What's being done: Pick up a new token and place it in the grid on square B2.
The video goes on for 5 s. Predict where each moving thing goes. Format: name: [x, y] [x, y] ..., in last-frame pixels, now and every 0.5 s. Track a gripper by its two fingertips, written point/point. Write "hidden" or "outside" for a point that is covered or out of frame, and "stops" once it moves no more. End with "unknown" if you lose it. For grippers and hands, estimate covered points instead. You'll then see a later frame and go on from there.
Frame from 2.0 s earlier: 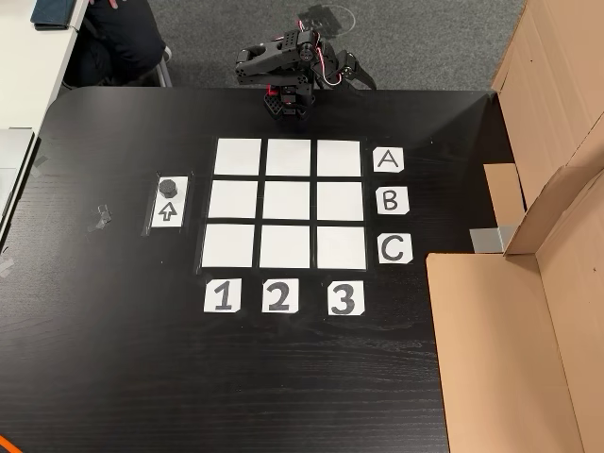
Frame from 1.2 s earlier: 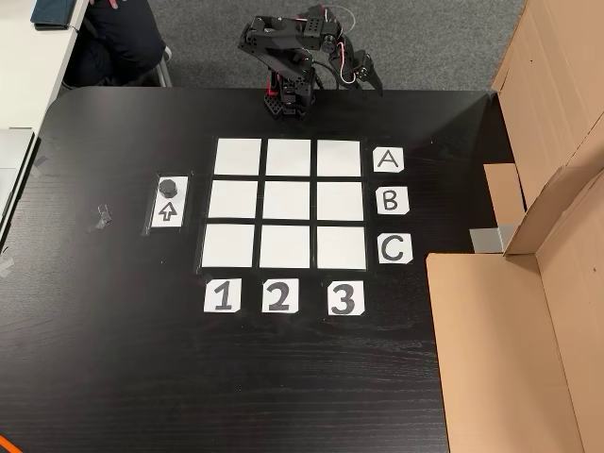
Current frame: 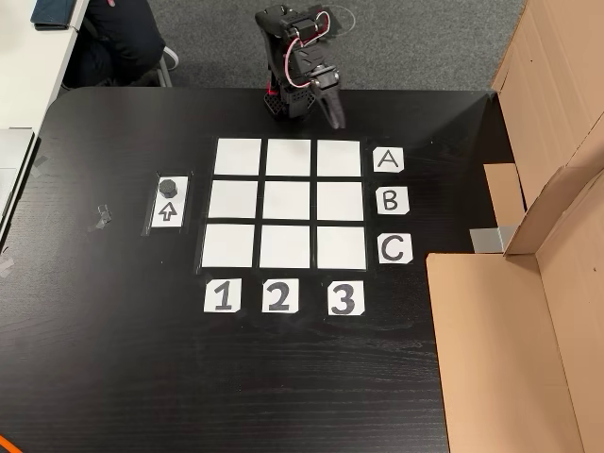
gripper: [337, 131]/[342, 131] [295, 149]/[291, 152] [259, 162]/[249, 168] [227, 174]/[213, 181] [204, 180]/[188, 187] [189, 176]/[170, 182] [177, 174]/[156, 180] [175, 178]/[154, 184] [175, 180]/[153, 186] stops

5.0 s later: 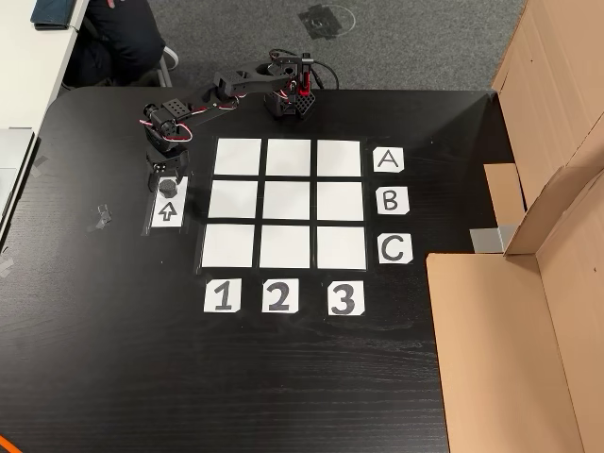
dark octagonal token: [168, 189] [168, 189] [170, 187] [169, 185] [174, 183] [193, 186] [249, 197] [281, 199] [287, 194] [287, 184] [287, 176]
gripper: [176, 184]/[154, 191] [178, 187]/[157, 194] [179, 188]/[162, 193] [178, 188]/[163, 192] [173, 181]/[157, 184] [193, 187]/[178, 192] [257, 200]/[248, 209] [291, 195]/[286, 207] [291, 188]/[286, 202] [291, 179]/[287, 193] [292, 165]/[288, 179]

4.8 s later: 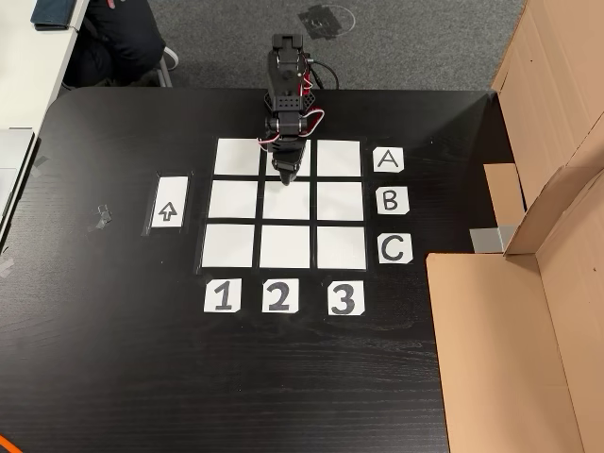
dark octagonal token: [288, 175] [285, 179] [284, 188] [284, 191] stops
gripper: [292, 168]/[288, 182] [289, 172]/[284, 185] [288, 181]/[284, 194] [288, 184]/[284, 198] [288, 186]/[283, 201] [287, 186]/[278, 207] [286, 180]/[276, 205] [294, 162]/[285, 189] [333, 117]/[339, 133] [342, 90]/[355, 95] [356, 80]/[370, 76]

